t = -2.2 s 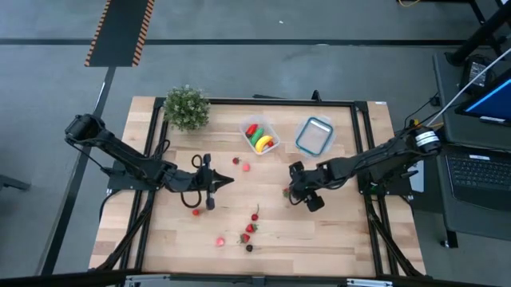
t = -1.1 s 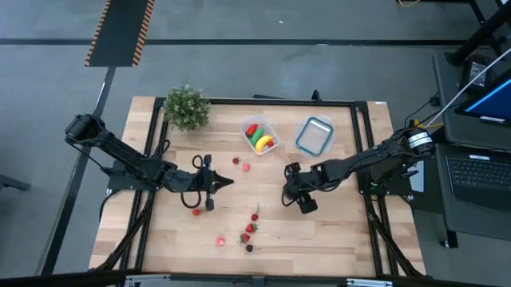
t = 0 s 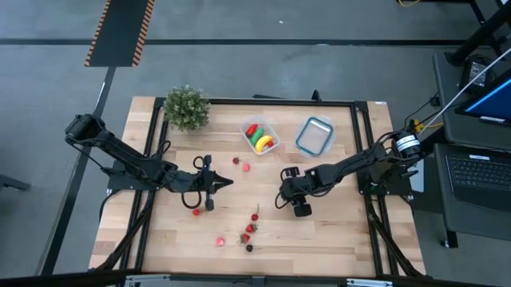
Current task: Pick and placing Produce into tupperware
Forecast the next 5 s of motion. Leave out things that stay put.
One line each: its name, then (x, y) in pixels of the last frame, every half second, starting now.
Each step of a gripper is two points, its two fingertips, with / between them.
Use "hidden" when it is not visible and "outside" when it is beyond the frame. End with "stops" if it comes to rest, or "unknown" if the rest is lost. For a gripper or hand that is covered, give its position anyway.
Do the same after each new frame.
red strawberry with green top: hidden hidden hidden (290, 178) (298, 176) (306, 178) (309, 175) (308, 159) (294, 150) (277, 143) hidden
robot's right gripper: (287, 199)/(285, 191) (287, 199)/(286, 193) (287, 192)/(286, 185) (286, 182)/(286, 175) (295, 179)/(294, 172) (307, 188)/(304, 181) (305, 181)/(304, 174) (303, 163)/(305, 156) (290, 154)/(292, 148) (275, 148)/(275, 142) (268, 145)/(266, 139)

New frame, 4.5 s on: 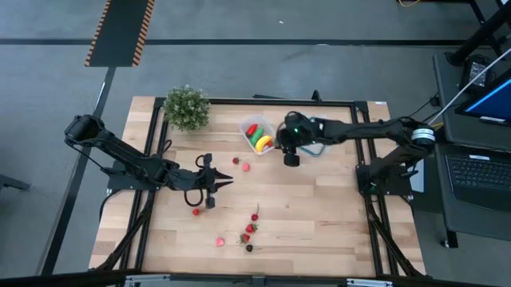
robot's right gripper: (275, 148)/(275, 142) (268, 145)/(266, 139) (264, 147)/(262, 141) (263, 146)/(262, 140) (262, 148)/(261, 142) (263, 150)/(262, 144) (265, 151)/(264, 143) (264, 150)/(263, 141) (265, 148)/(265, 141) (272, 145)/(271, 136) (291, 162)/(289, 152)

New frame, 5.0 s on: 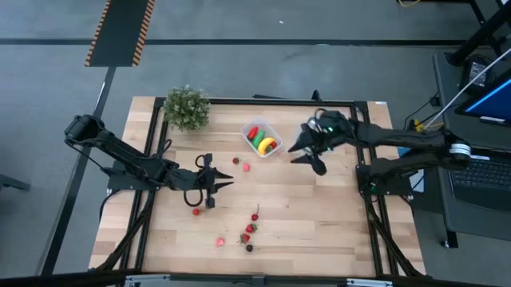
robot's left gripper: (234, 178)/(234, 182) (235, 178)/(235, 182) (235, 183)/(235, 187) (228, 183)/(228, 186) (214, 192)/(214, 196) (201, 210)/(202, 219) (195, 210)/(195, 219) stops
robot's right gripper: (291, 162)/(289, 152) (300, 173)/(297, 163) (298, 173)/(296, 163) (297, 174)/(295, 164) (297, 173)/(295, 163) (297, 176)/(295, 166) (298, 181)/(295, 171) stops

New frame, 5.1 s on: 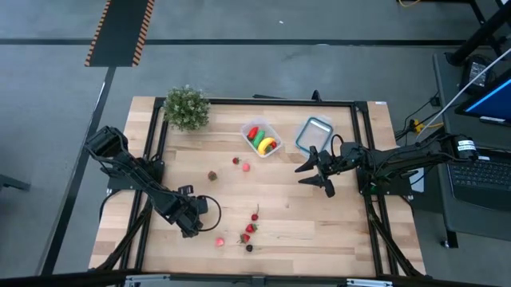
bright red cherry: hidden hidden hidden (200, 201) (210, 191) (215, 193) (216, 187) (221, 165) (236, 159) (249, 145) (253, 134)
robot's left gripper: (197, 208)/(198, 216) (197, 210)/(198, 215) (199, 209)/(200, 214) (206, 196)/(206, 202) (213, 188)/(213, 194) (218, 191)/(218, 196) (219, 185)/(219, 190) (223, 163)/(225, 167) (238, 157)/(241, 162) (250, 143)/(252, 147) (254, 133)/(256, 138)

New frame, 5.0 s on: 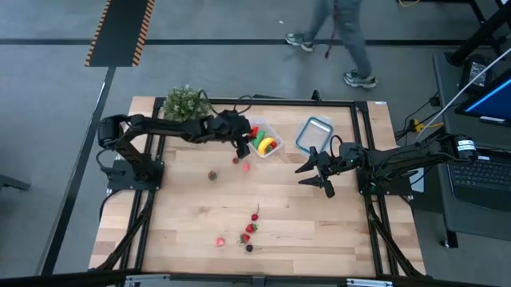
bright red cherry: (253, 134) (258, 130) hidden hidden hidden (259, 125) stops
robot's left gripper: (254, 133)/(256, 138) (259, 129)/(260, 133) (257, 126)/(258, 130) (258, 125)/(259, 129) (257, 119)/(260, 129) (256, 126)/(259, 137) (252, 155)/(253, 167) (237, 174)/(236, 187) (233, 185)/(231, 198) (230, 191)/(228, 205) (230, 192)/(227, 206)
robot's right gripper: (298, 183)/(295, 173) (298, 183)/(295, 173) (298, 183)/(295, 173) (298, 183)/(295, 173) (298, 183)/(295, 173) (299, 183)/(295, 174) (296, 187)/(294, 177) (280, 197)/(277, 187) (274, 206)/(271, 195) (278, 210)/(274, 199) (273, 209)/(269, 199)

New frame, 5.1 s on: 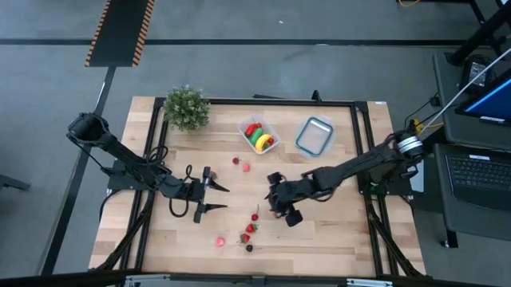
dark red cherry: (255, 217) (255, 217) (255, 217) (255, 217) (254, 216) hidden hidden (263, 189) (277, 180) (290, 174) (296, 163)
robot's right gripper: (270, 209)/(266, 199) (264, 209)/(257, 201) (264, 211)/(257, 204) (263, 212)/(256, 206) (260, 210)/(260, 210) (263, 208)/(263, 208) (263, 199)/(263, 199) (271, 189)/(271, 189) (283, 181)/(283, 181) (293, 179)/(293, 179) (298, 170)/(298, 170)

